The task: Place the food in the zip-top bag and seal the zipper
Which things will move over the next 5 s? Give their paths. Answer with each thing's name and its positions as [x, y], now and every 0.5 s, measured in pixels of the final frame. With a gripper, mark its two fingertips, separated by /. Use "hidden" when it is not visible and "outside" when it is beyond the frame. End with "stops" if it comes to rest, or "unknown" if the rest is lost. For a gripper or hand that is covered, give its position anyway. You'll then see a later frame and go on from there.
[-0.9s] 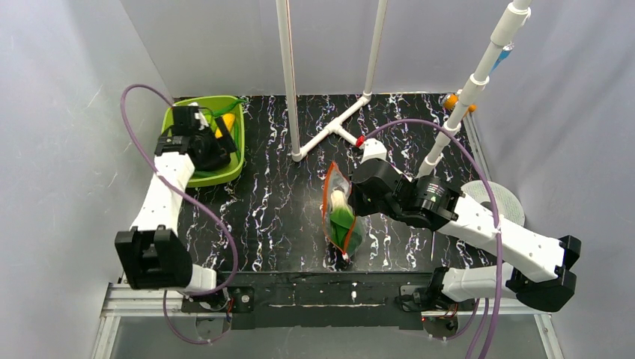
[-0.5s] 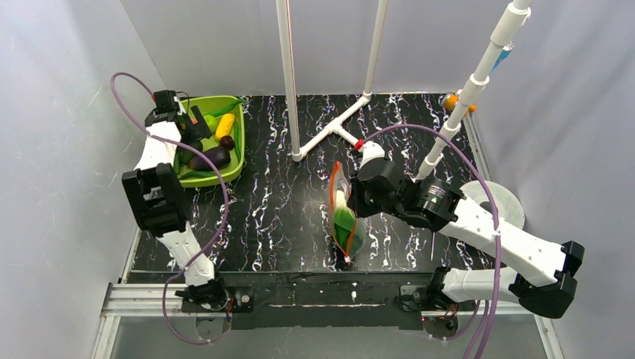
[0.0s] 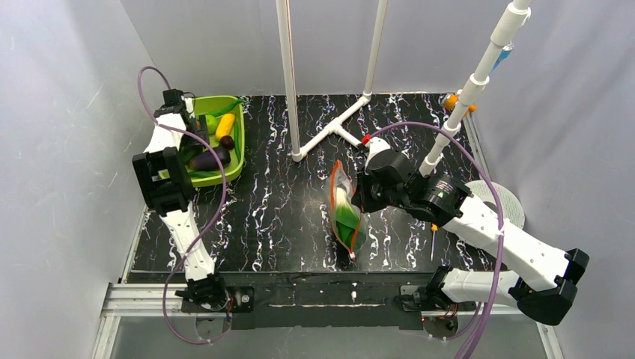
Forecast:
dark green avocado: [189, 152] [189, 152] [189, 149] [229, 156] [299, 195] [323, 203] [332, 203] stops
robot's left gripper: [180, 151]/[203, 147] [182, 151]/[199, 149] [182, 152]/[199, 149] [229, 152]/[244, 144] [312, 204]/[319, 198] [328, 204]/[338, 198] [330, 205]/[341, 198] [326, 203]/[343, 194] [296, 191]/[320, 190] [230, 172]/[265, 176] [207, 156]/[238, 150]

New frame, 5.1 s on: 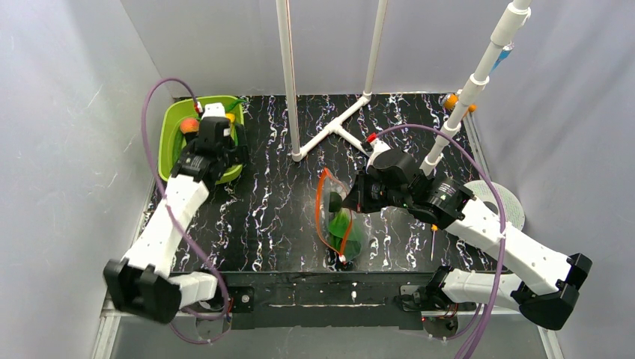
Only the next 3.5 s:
clear zip-top bag with orange zipper: [341, 217] [342, 217] [342, 218] [342, 219] [342, 220] [338, 224] [334, 222] [325, 220]
green and white bok choy: [343, 225] [344, 225] [346, 223] [346, 221] [346, 222] [344, 227] [339, 228] [331, 233]
dark green avocado: [335, 205] [334, 206] [333, 208] [332, 209] [332, 210] [329, 216] [326, 218] [322, 224]
dark red plum: hidden hidden hidden hidden hidden [255, 168] [304, 205] [320, 212]
robot's left gripper: [206, 158]/[238, 152] [211, 141]/[238, 136] [217, 141]/[235, 139] [218, 143]/[230, 141] [219, 139]/[232, 137] [262, 175]/[273, 172] [308, 201]/[314, 204] [322, 206]/[330, 208]
robot's right gripper: [344, 202]/[344, 202] [344, 203]/[344, 203] [344, 202]/[344, 202] [345, 204]/[345, 204] [342, 207]/[342, 207] [338, 214]/[338, 214] [331, 200]/[331, 200] [330, 199]/[330, 199]

